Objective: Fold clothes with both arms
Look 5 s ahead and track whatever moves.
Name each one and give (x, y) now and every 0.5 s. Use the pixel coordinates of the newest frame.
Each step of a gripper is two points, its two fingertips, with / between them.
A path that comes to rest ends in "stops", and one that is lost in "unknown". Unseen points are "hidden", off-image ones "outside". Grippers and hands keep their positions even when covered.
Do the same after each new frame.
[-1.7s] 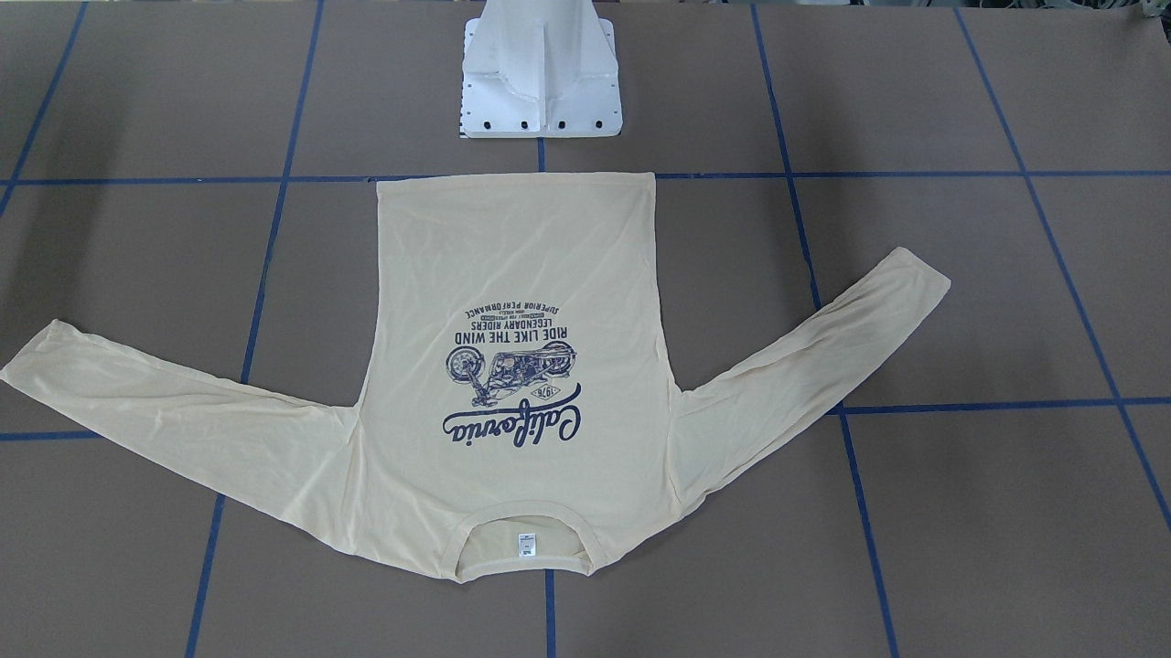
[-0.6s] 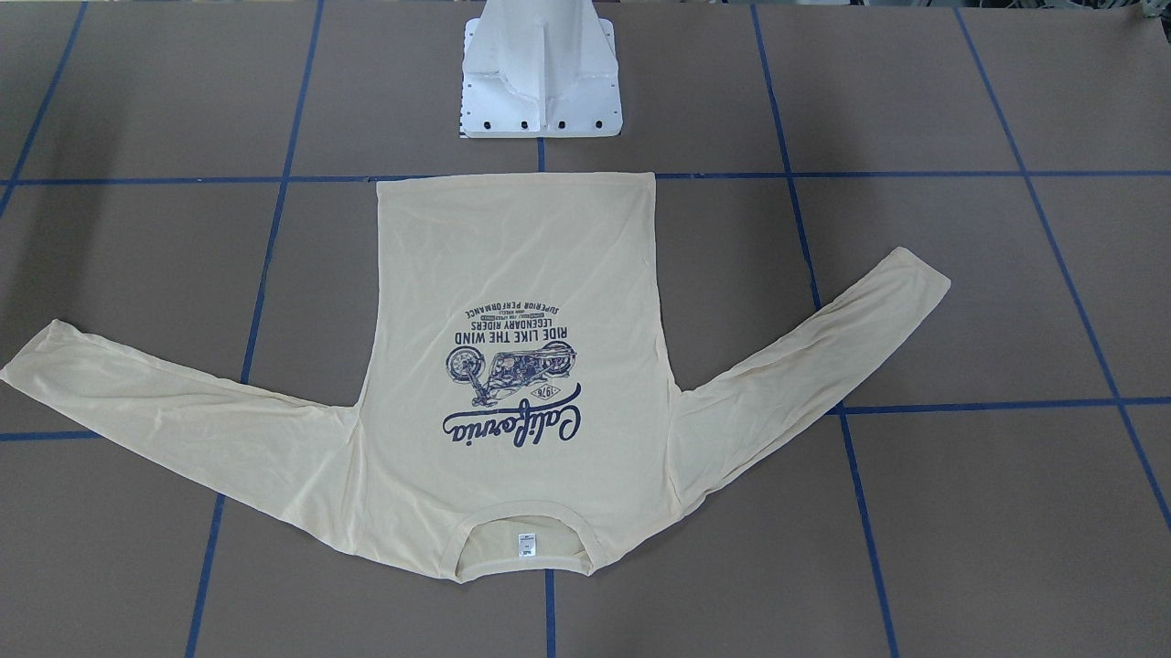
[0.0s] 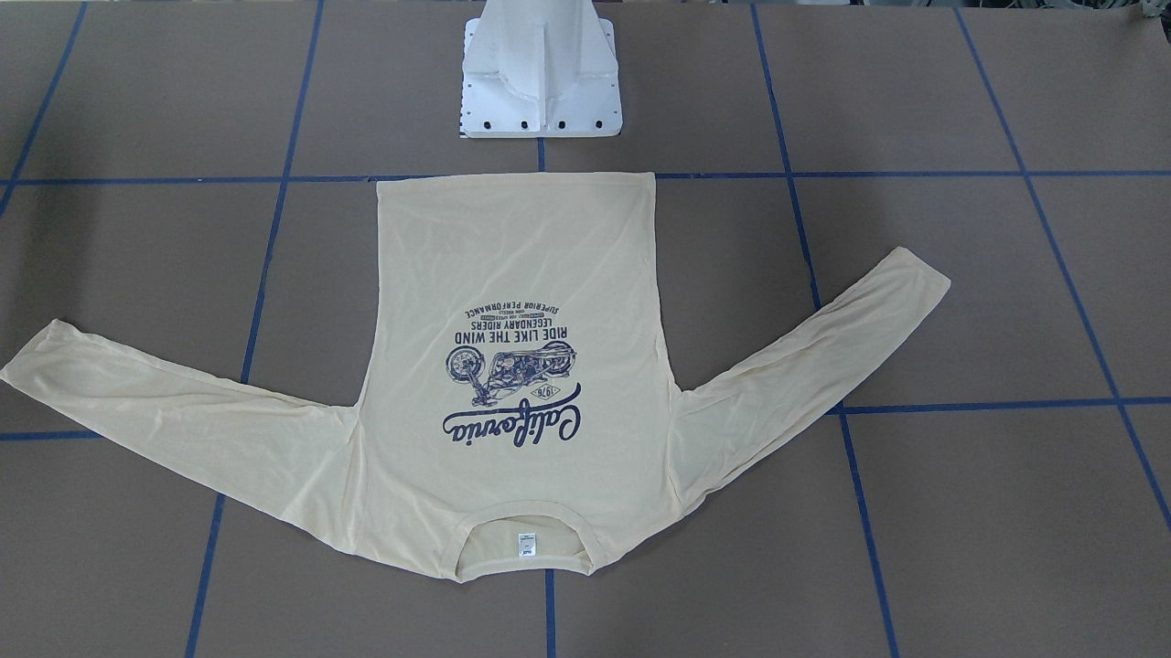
cream long-sleeve printed shirt: (503, 387) (503, 387) (503, 387) (503, 387) (503, 387) (503, 387) (502, 387) (501, 387) (502, 387) (509, 387) (530, 385)
robot's right gripper: outside outside outside outside (26, 359)/outside (36, 364)/outside (37, 373)/outside (23, 377)/(13, 378) (32, 377)/(30, 377) (89, 387)/(86, 387) (268, 409)/(266, 409)

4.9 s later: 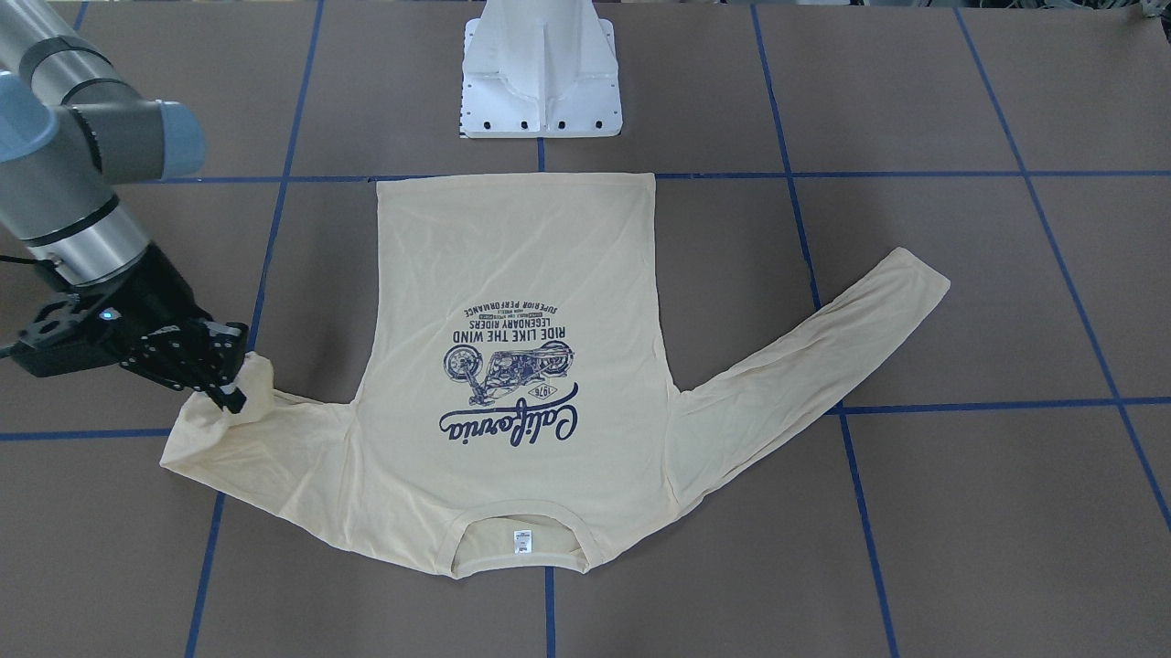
cream long-sleeve printed shirt: (529, 386) (539, 384) (549, 381) stops
robot's left gripper: outside outside outside outside outside outside (1163, 312)/(1082, 274) (1063, 303)/(994, 277) (1017, 286)/(955, 268) (995, 289)/(944, 277) (975, 291)/(932, 280)
robot's right gripper: (240, 408)/(238, 409) (457, 407)/(455, 407) (629, 409)/(626, 409) (685, 401)/(680, 402) (733, 395)/(683, 393) (675, 397)/(592, 383) (406, 403)/(317, 402) (94, 342)/outside outside outside outside

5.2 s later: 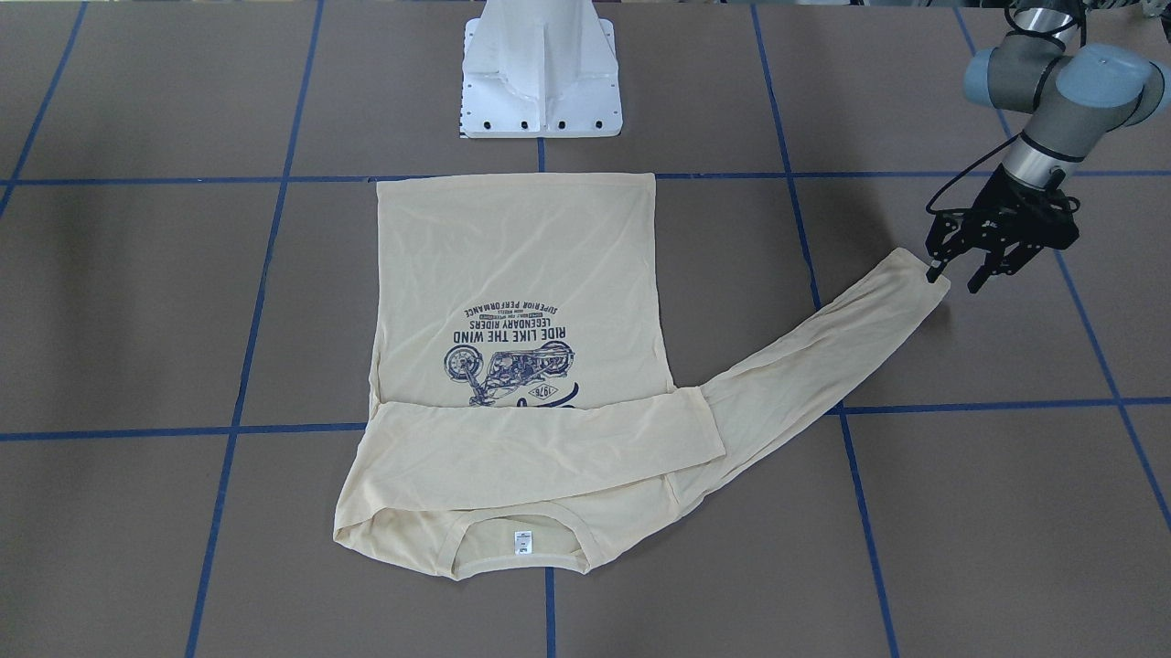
cream long-sleeve printed shirt: (554, 380) (554, 380) (554, 380) (554, 380) (554, 380) (554, 380) (552, 380) (542, 381) (532, 382) stops
robot's left gripper: (967, 291)/(929, 281) (962, 293)/(928, 285) (956, 293)/(928, 286) (950, 291)/(926, 285) (943, 290)/(928, 286) (929, 280)/(929, 280) (900, 273)/(900, 273) (788, 274)/(788, 273) (639, 323)/(638, 323) (447, 367)/(446, 367) (383, 384)/(381, 385)

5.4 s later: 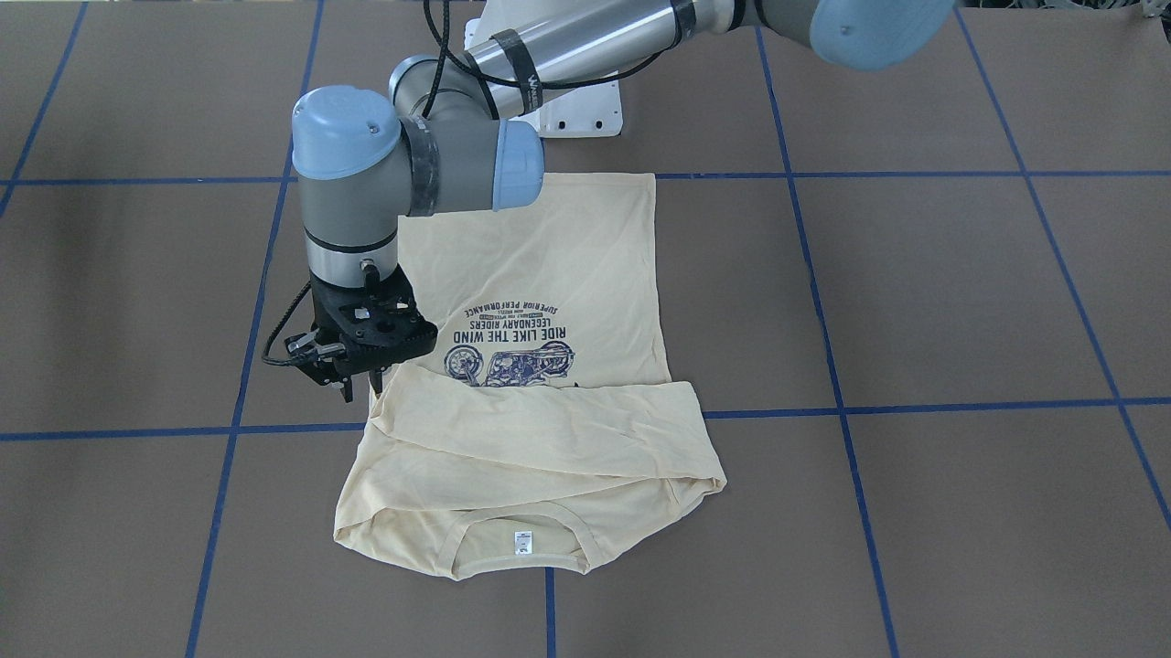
robot's left gripper: (373, 392)/(343, 401) (398, 364)/(317, 374) (515, 345)/(442, 335) (664, 294)/(599, 275) (709, 252)/(647, 233) (704, 213)/(647, 200) (686, 187)/(637, 179) (666, 176)/(634, 172) (662, 177)/(632, 173) (653, 179)/(629, 176) (654, 182)/(631, 179)
robot's right gripper: outside outside outside (187, 224)/(116, 227) (303, 189)/(239, 188) (330, 170)/(269, 169) stops

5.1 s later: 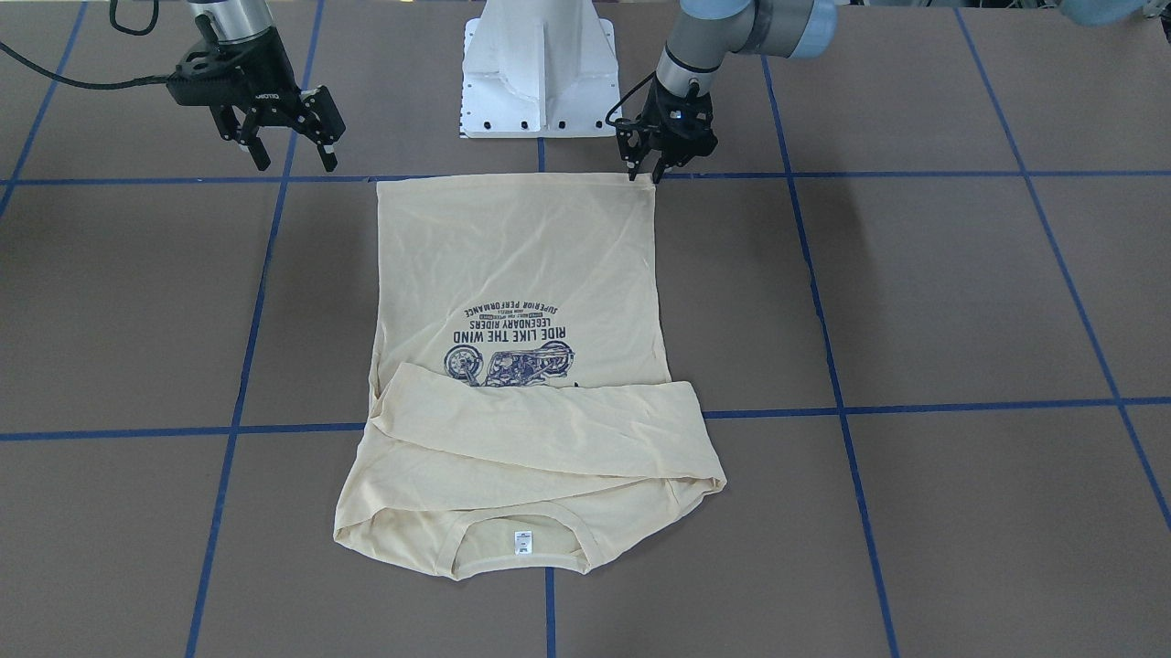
cream long-sleeve printed shirt: (523, 380) (523, 380) (523, 380) (523, 379) (523, 378) (523, 378) (523, 378) (523, 378) (523, 378) (522, 350) (520, 296)
robot's left gripper: (654, 182)/(631, 179) (658, 183)/(635, 181) (657, 183)/(637, 181) (646, 180)/(645, 180) (639, 171)/(638, 171) (634, 166)/(633, 166) (633, 165)/(632, 165) (633, 165)/(633, 165) (633, 165)/(633, 165) (633, 165)/(632, 165) (627, 143)/(626, 143)
robot's right gripper: (331, 170)/(269, 169) (331, 170)/(269, 170) (331, 171)/(269, 170) (333, 169)/(272, 169) (361, 168)/(302, 168) (401, 182)/(352, 181) (402, 187)/(370, 187) (397, 191)/(368, 190) (395, 194)/(373, 194) (390, 194)/(388, 194) (393, 175)/(391, 175)

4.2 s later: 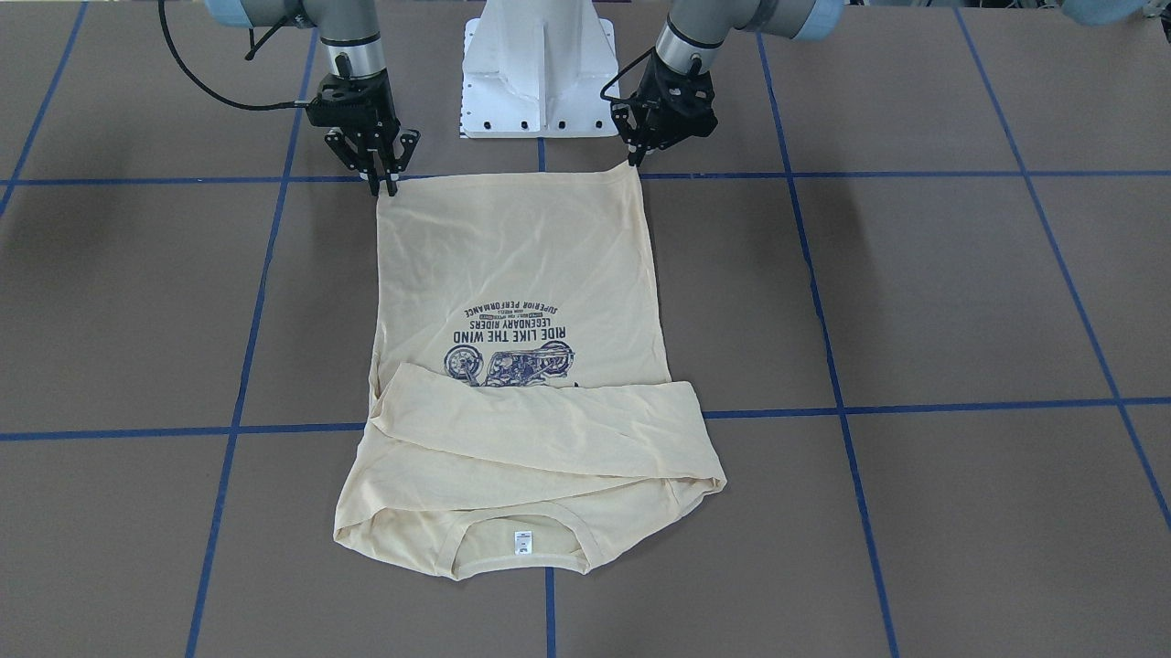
cream long-sleeve printed shirt: (523, 378) (521, 325) (519, 271) (518, 231) (519, 256) (519, 280) (520, 296) (521, 308) stops
robot's left gripper: (633, 165)/(632, 165) (631, 162)/(631, 161) (626, 109)/(625, 109) (648, 5)/(647, 5) (643, 76)/(642, 76) (647, 178)/(647, 177) (662, 230)/(662, 230) (668, 312)/(667, 312) (669, 340)/(668, 340) (682, 337)/(654, 336) (710, 292)/(647, 279)
robot's right gripper: (393, 194)/(380, 194) (391, 192)/(390, 192) (389, 133)/(387, 133) (377, 11)/(376, 11) (374, 63)/(372, 63) (377, 159)/(375, 159) (377, 231)/(375, 230) (373, 315)/(371, 315) (367, 354)/(364, 354) (374, 360)/(347, 355) (377, 329)/(306, 324)

